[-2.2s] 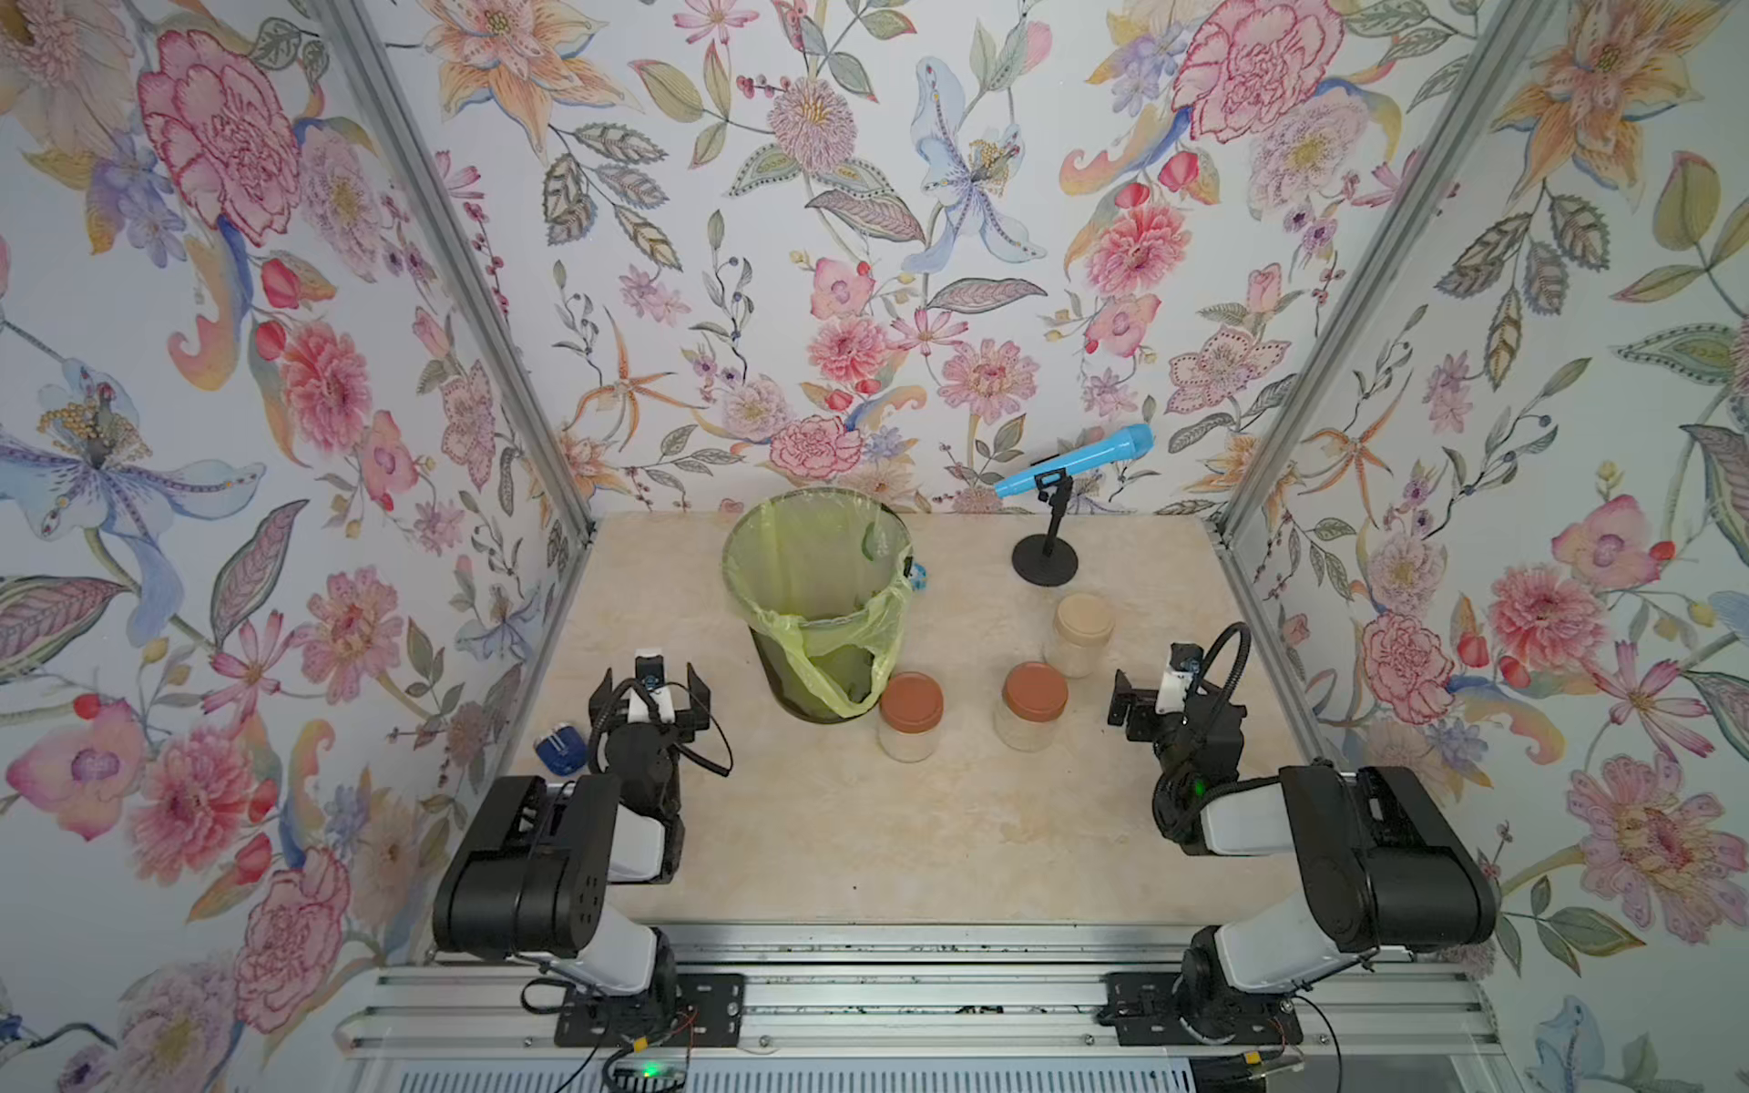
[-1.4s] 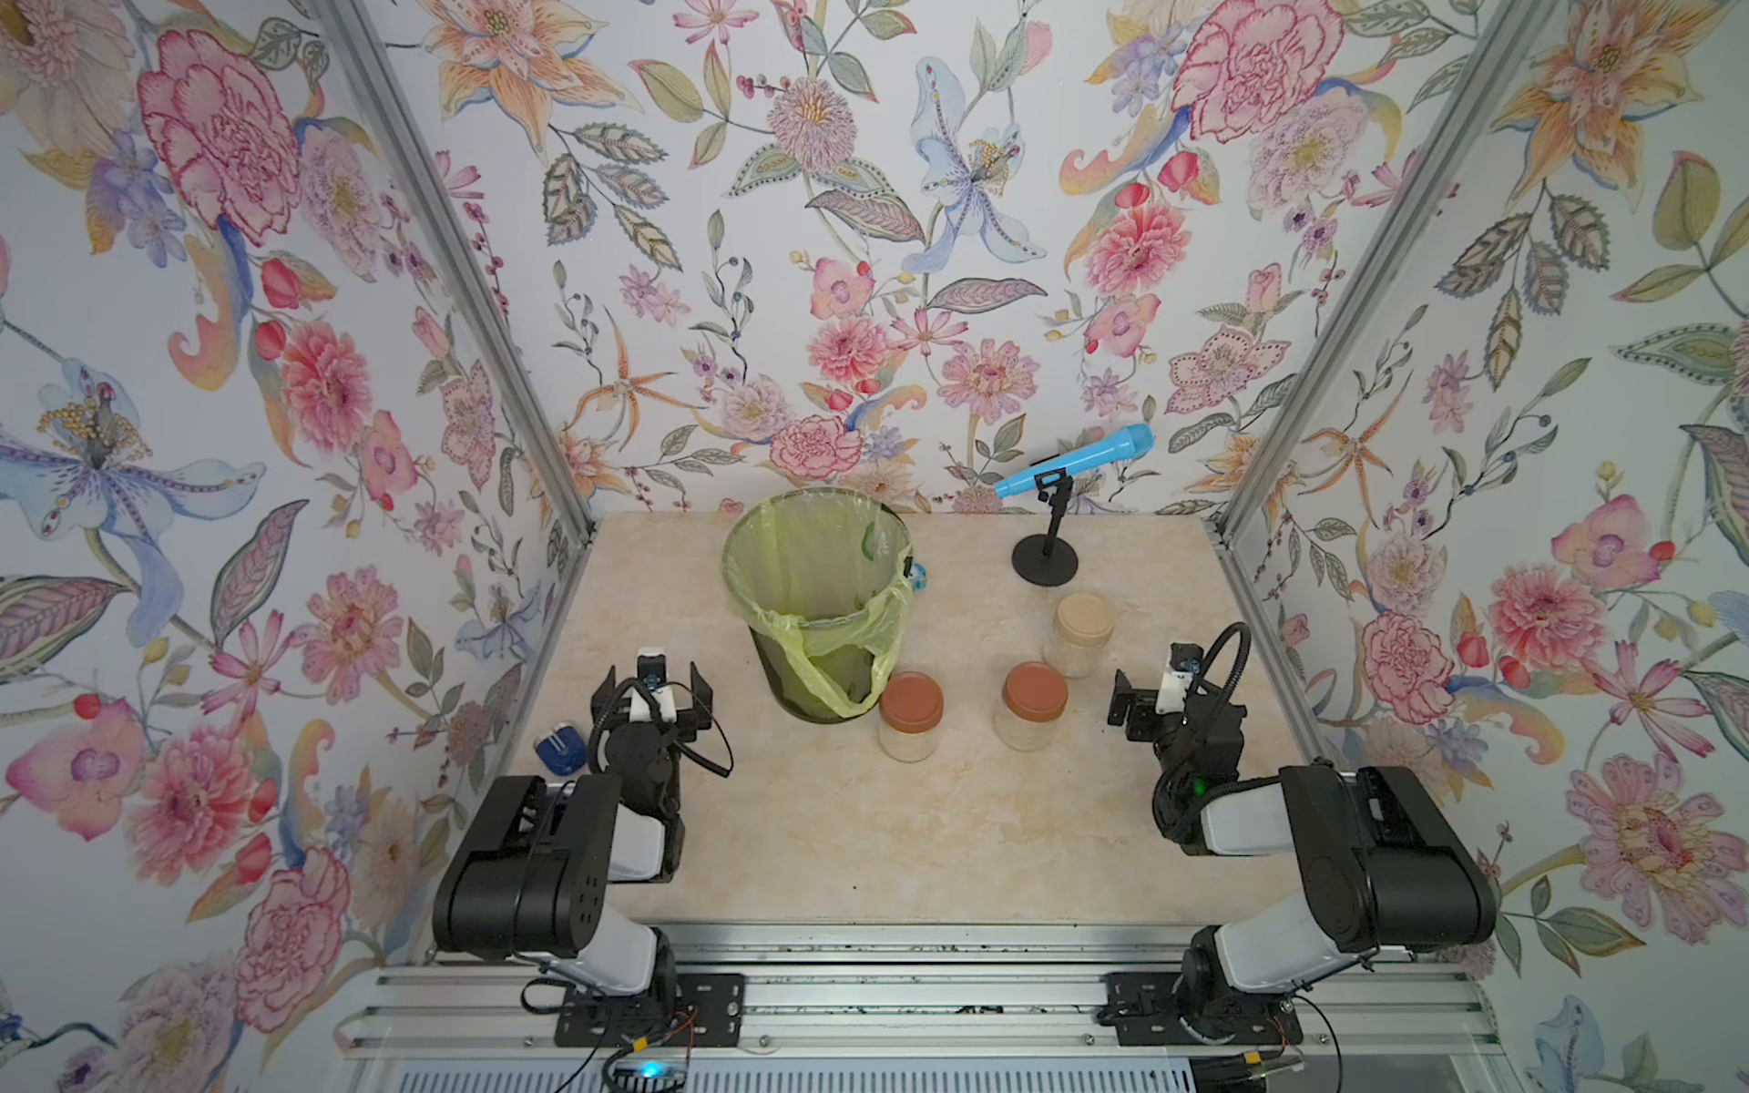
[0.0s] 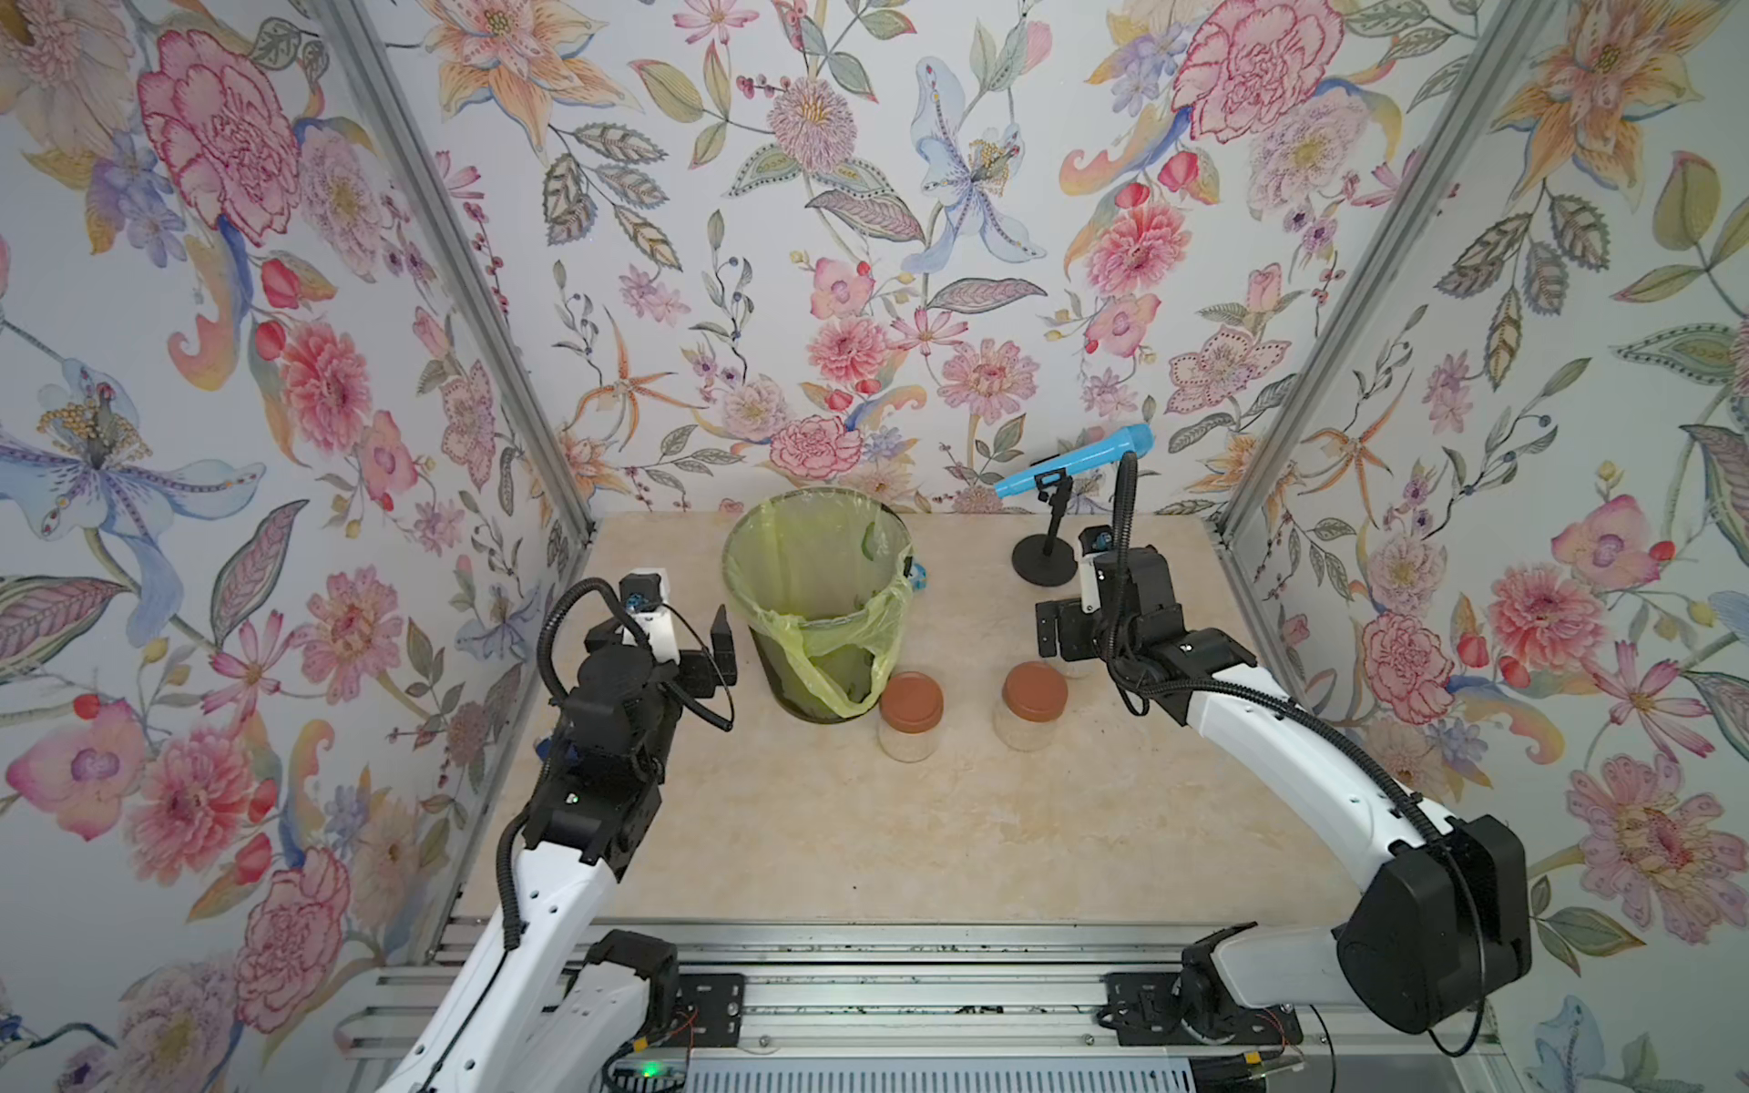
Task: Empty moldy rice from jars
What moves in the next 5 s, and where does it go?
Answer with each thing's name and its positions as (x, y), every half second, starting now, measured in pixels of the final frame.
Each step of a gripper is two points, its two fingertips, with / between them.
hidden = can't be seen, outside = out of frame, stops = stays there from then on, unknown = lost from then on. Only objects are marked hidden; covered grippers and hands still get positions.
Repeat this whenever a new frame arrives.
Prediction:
glass jar of rice: (1030, 710) (1030, 710) (1030, 710) (1030, 710) (1030, 710) (1030, 710) (1032, 710) (1041, 708) (1018, 696) (983, 709) (925, 691)
brown jar lid: (1033, 689) (1033, 689) (1033, 689) (1033, 690) (1034, 694) (1036, 694) (1038, 693) (1047, 689) (1028, 679) (1003, 697) (958, 676)
robot's left gripper: (637, 610)/(723, 610) (708, 606)/(790, 626) (838, 612)/(907, 657) (891, 614)/(954, 663) (901, 611)/(963, 662) (888, 569)/(955, 622) (883, 556)/(954, 606) (883, 581)/(953, 633) (840, 596)/(915, 650) (816, 653)/(884, 717) (803, 685)/(865, 756)
robot's right gripper: (1040, 615)/(1112, 606) (1004, 629)/(1074, 623) (997, 666)/(1067, 664) (996, 692)/(1064, 689) (998, 708)/(1066, 705) (999, 713)/(1068, 709) (1003, 715)/(1063, 711) (1010, 705)/(1072, 701) (990, 697)/(1054, 687) (953, 716)/(1020, 703) (912, 695)/(980, 687)

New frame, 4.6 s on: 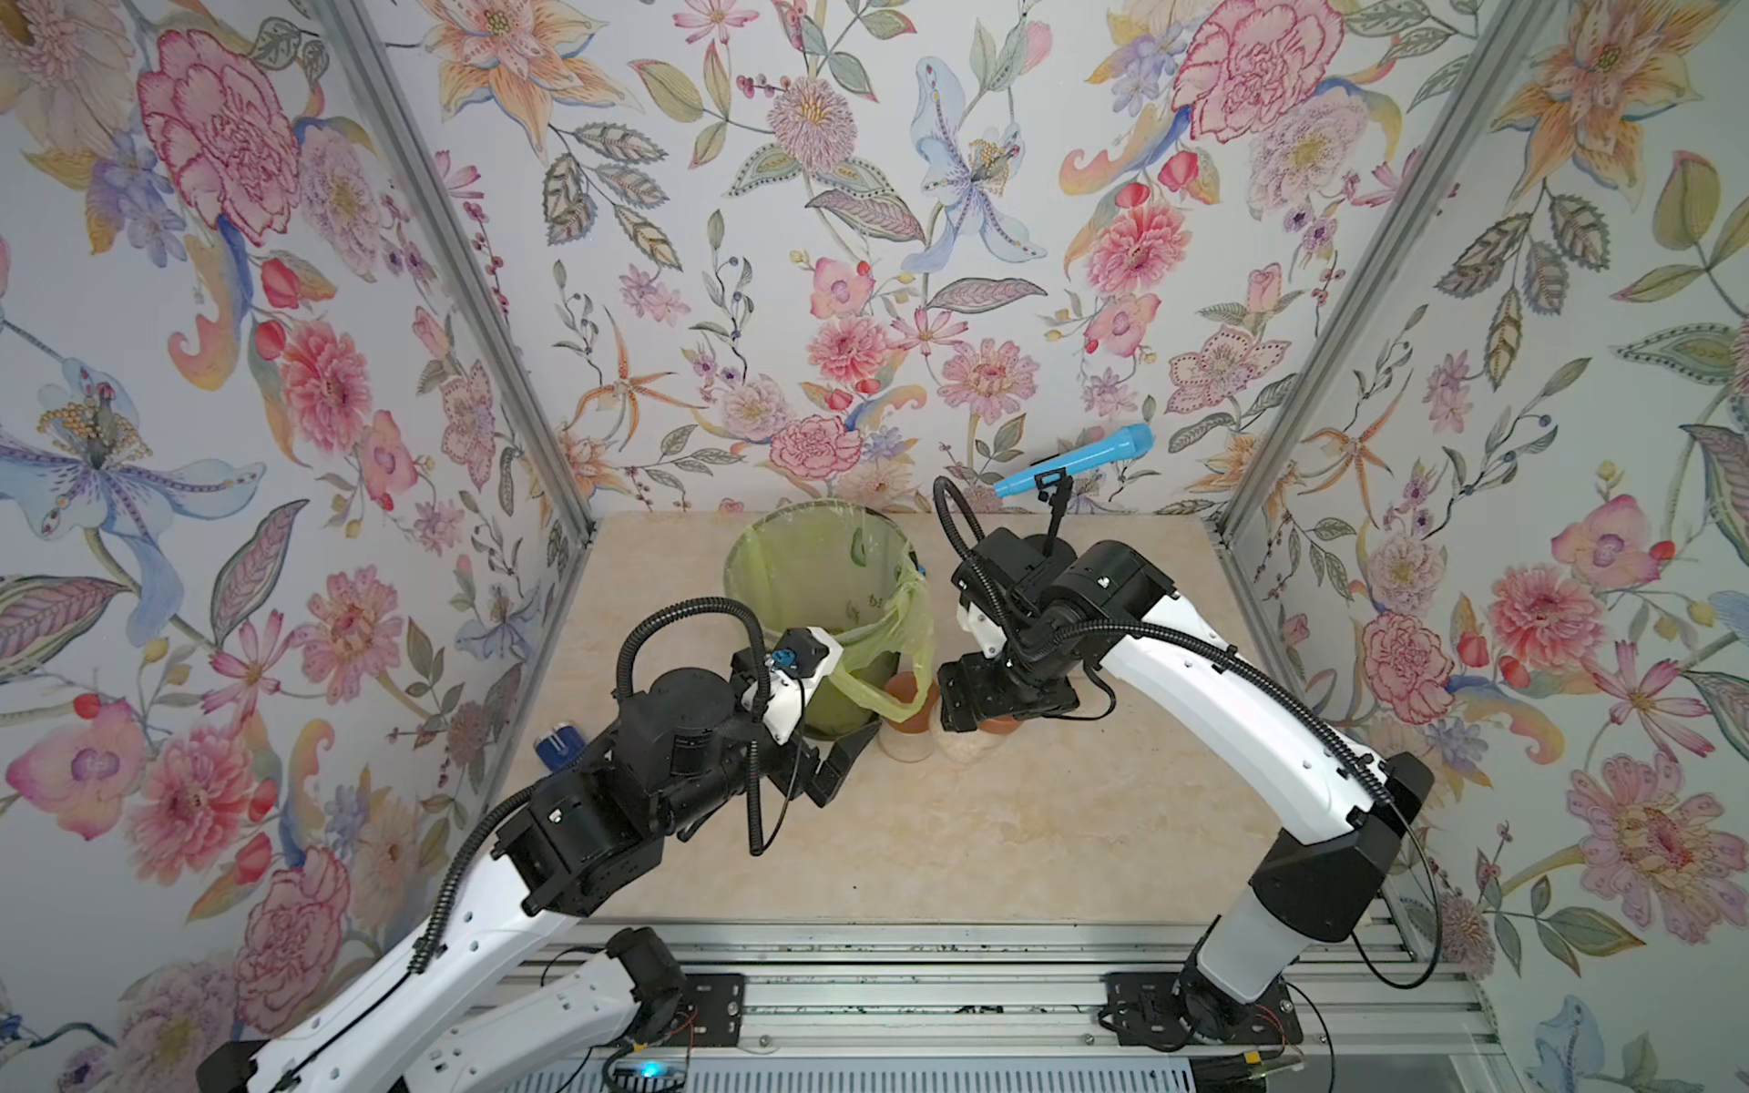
glass jar of rice: (976, 713) (913, 686) (881, 697) (862, 705) (857, 714) (855, 719) (837, 684) (816, 649) (814, 639) stops
brown jar lid: (997, 702) (948, 669) (918, 677) hidden hidden hidden (836, 615) (832, 611) stops
robot's left gripper: (813, 661)/(879, 727) (803, 683)/(864, 755) (821, 668)/(880, 742) (824, 669)/(882, 743) (822, 663)/(881, 738) (840, 667)/(892, 738) (835, 658)/(891, 723) (782, 626)/(847, 670) (787, 626)/(849, 665) (803, 625)/(858, 661) (807, 625)/(862, 660)
robot's right gripper: (947, 724)/(1016, 711) (896, 683)/(963, 676) (856, 699)/(920, 693) (845, 713)/(909, 703) (842, 710)/(901, 699) (836, 719)/(892, 709) (836, 707)/(892, 698) (838, 714)/(896, 703) (837, 673)/(894, 660) (816, 646)/(871, 638) (835, 590)/(886, 594)

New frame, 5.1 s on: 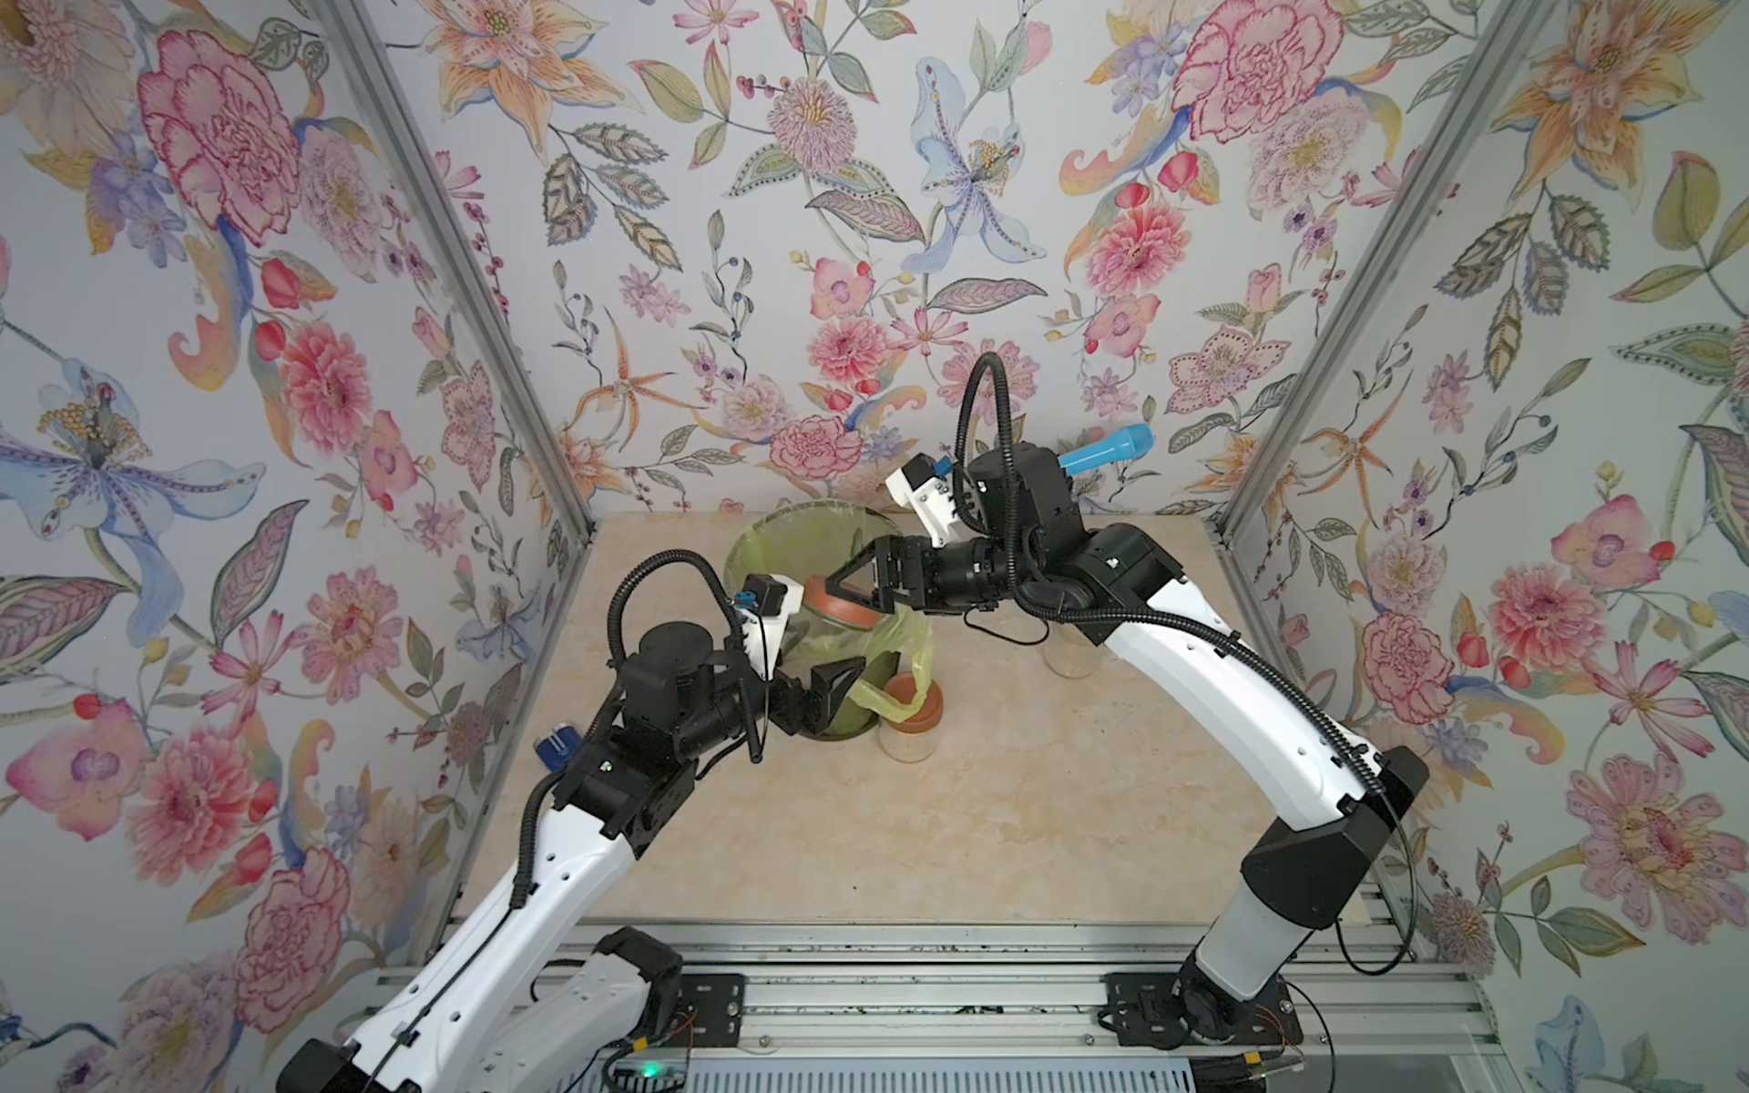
glass jar of rice: (823, 634) (828, 634) (831, 628) (836, 626) (835, 622) (834, 618) (834, 612) (834, 605) (834, 598) (825, 593) (814, 594)
brown jar lid: (842, 601) (847, 601) (853, 596) (877, 582) (928, 562) (972, 571) (997, 621) (1002, 657) (987, 664) stops
robot's left gripper: (807, 625)/(862, 660) (811, 623)/(865, 658) (814, 618)/(868, 653) (822, 623)/(873, 658) (820, 621)/(872, 657) (812, 616)/(865, 651) (809, 612)/(863, 648) (809, 603)/(863, 639) (809, 593)/(864, 628) (800, 591)/(857, 623) (785, 600)/(845, 628)
robot's right gripper: (828, 586)/(879, 591) (815, 591)/(865, 599) (824, 588)/(863, 592) (853, 580)/(875, 581) (888, 539)/(914, 542) (955, 558)/(991, 561) (984, 629)/(1030, 631) (987, 656)/(1037, 655) (969, 664)/(1019, 662) (952, 653)/(1000, 652) (948, 655)/(1002, 652)

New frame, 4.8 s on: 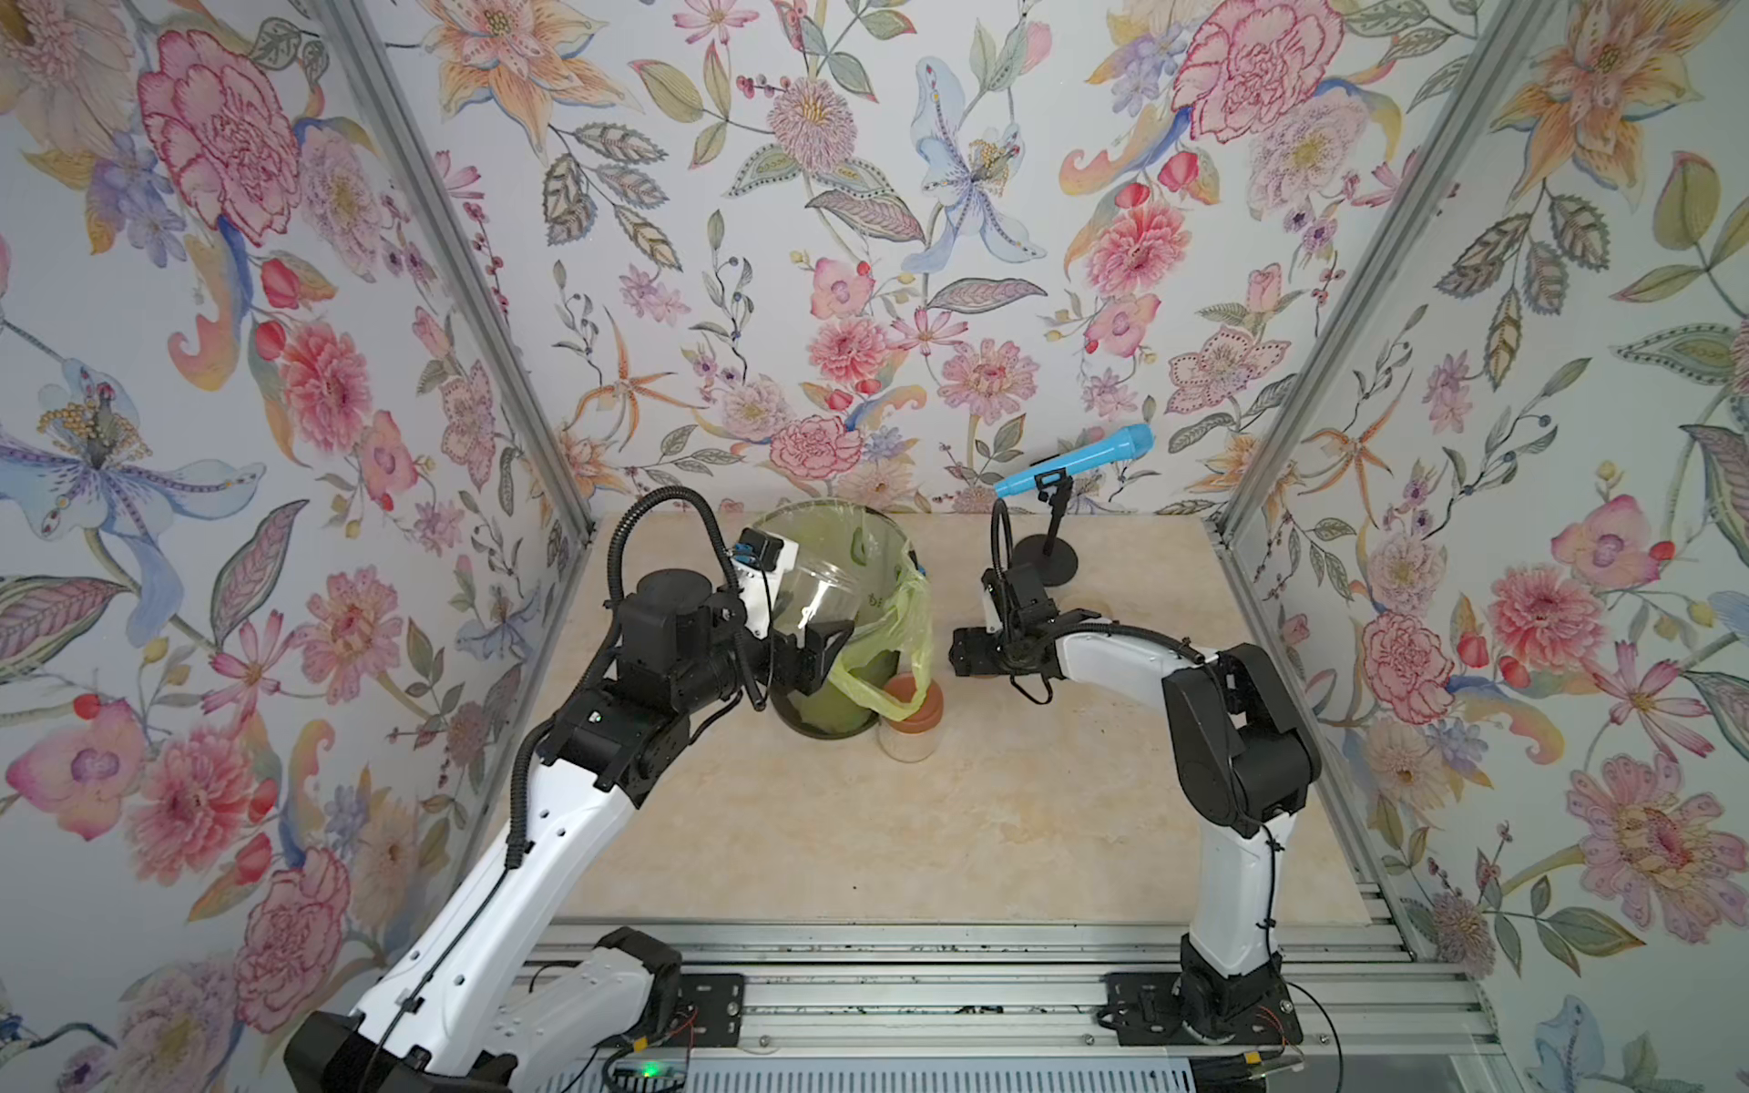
glass jar of rice: (817, 593) (806, 597) (799, 596) (802, 581) (810, 566) (817, 561) (824, 555) (823, 553) (815, 559) (806, 564) (797, 566)
robot's left gripper: (790, 595)/(849, 625) (775, 600)/(836, 630) (766, 597)/(829, 630) (769, 590)/(832, 624) (776, 580)/(839, 610) (781, 572)/(843, 599) (785, 567)/(845, 592) (790, 555)/(849, 581) (784, 552)/(852, 583) (761, 556)/(832, 593) (756, 541)/(831, 582)
robot's right gripper: (952, 656)/(1000, 654) (940, 651)/(999, 646) (953, 615)/(1019, 610) (950, 560)/(1019, 565) (898, 517)/(959, 534) (843, 525)/(891, 554) (804, 542)/(843, 579) (778, 543)/(813, 576) (776, 542)/(811, 575) (780, 538)/(813, 578) (773, 510)/(801, 566)

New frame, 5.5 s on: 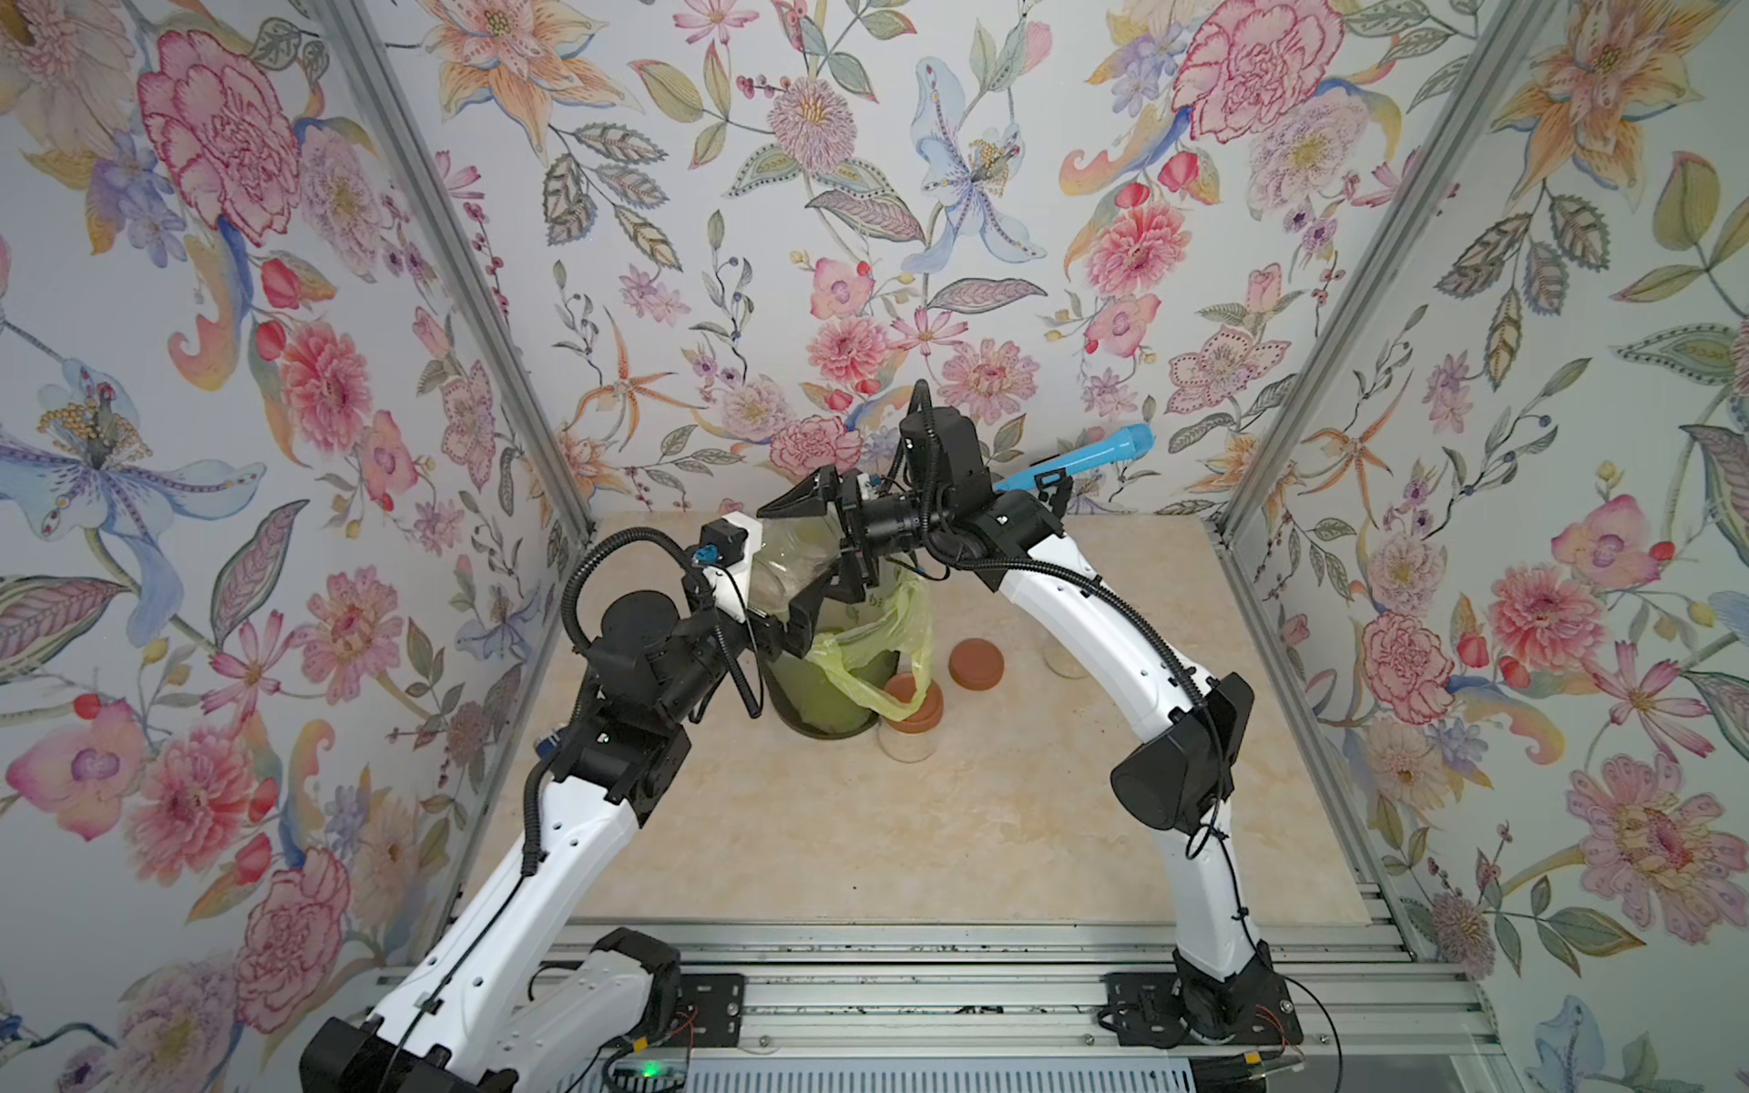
glass jar of rice: (790, 566) (781, 566) (777, 560) (779, 552) (787, 539) (798, 521) (802, 519) (803, 521) (805, 527) (807, 541) (813, 551)
robot's left gripper: (753, 535)/(829, 573) (749, 535)/(822, 565) (752, 531)/(820, 557) (756, 533)/(823, 556) (758, 510)/(826, 533) (764, 507)/(831, 529) (763, 506)/(831, 528) (765, 506)/(832, 524) (761, 508)/(829, 523) (765, 537)/(833, 542) (778, 565)/(844, 559)
robot's right gripper: (760, 515)/(785, 581) (753, 507)/(774, 579) (753, 514)/(774, 585) (760, 515)/(783, 593) (821, 503)/(839, 581) (843, 514)/(869, 577) (855, 509)/(893, 551) (867, 534)/(916, 555) (863, 552)/(919, 554) (858, 578)/(918, 566) (868, 585)/(930, 570)

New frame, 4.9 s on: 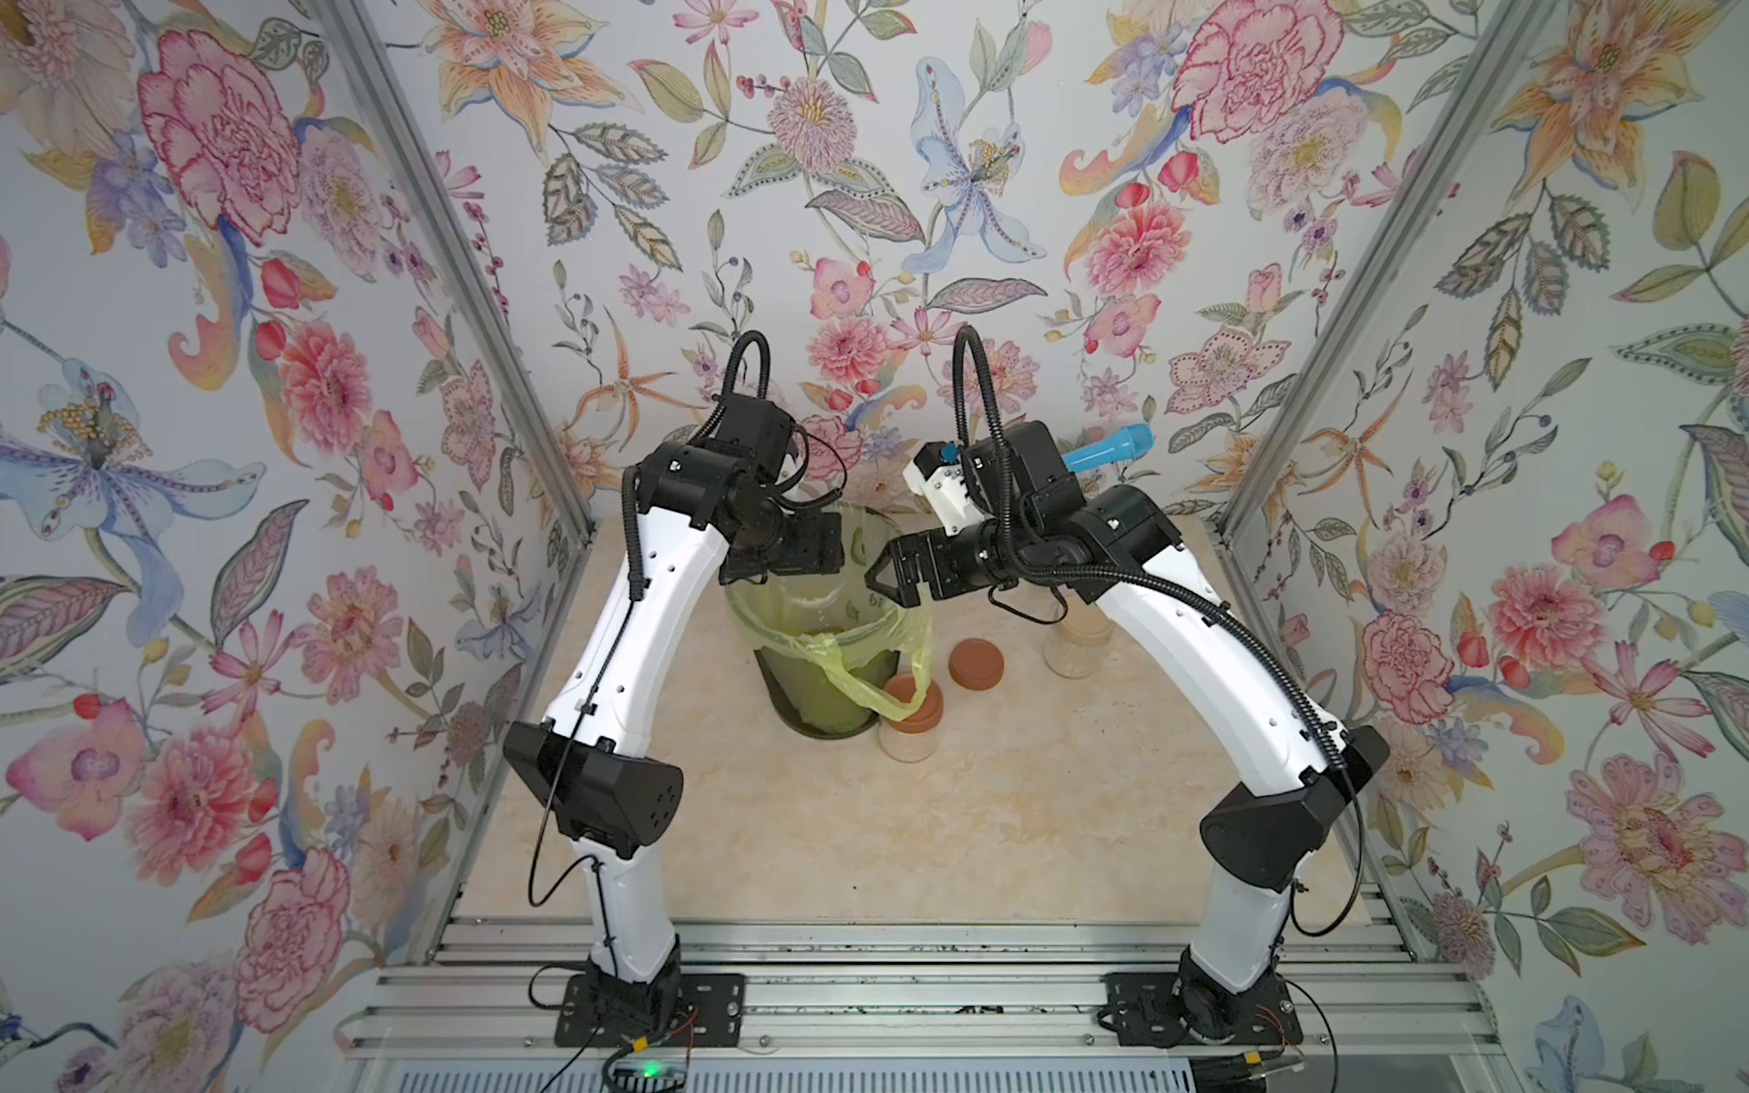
glass jar of rice: (809, 555) (828, 536) (811, 539) (787, 548) (803, 583) (815, 573) (828, 557) hidden (864, 557) (842, 558) (810, 560)
robot's left gripper: (773, 564)/(839, 559) (798, 542)/(858, 523) (793, 555)/(836, 518) (758, 547)/(814, 523) (774, 610)/(840, 610) (775, 557)/(843, 561) (770, 529)/(844, 544) (745, 527)/(822, 550) (805, 502)/(880, 527) (813, 552)/(882, 553) (778, 569)/(835, 544)
robot's right gripper: (867, 581)/(929, 566) (898, 585)/(959, 576) (910, 569)/(970, 564) (906, 570)/(965, 566) (906, 591)/(965, 588) (921, 593)/(980, 593) (920, 598)/(979, 600) stops

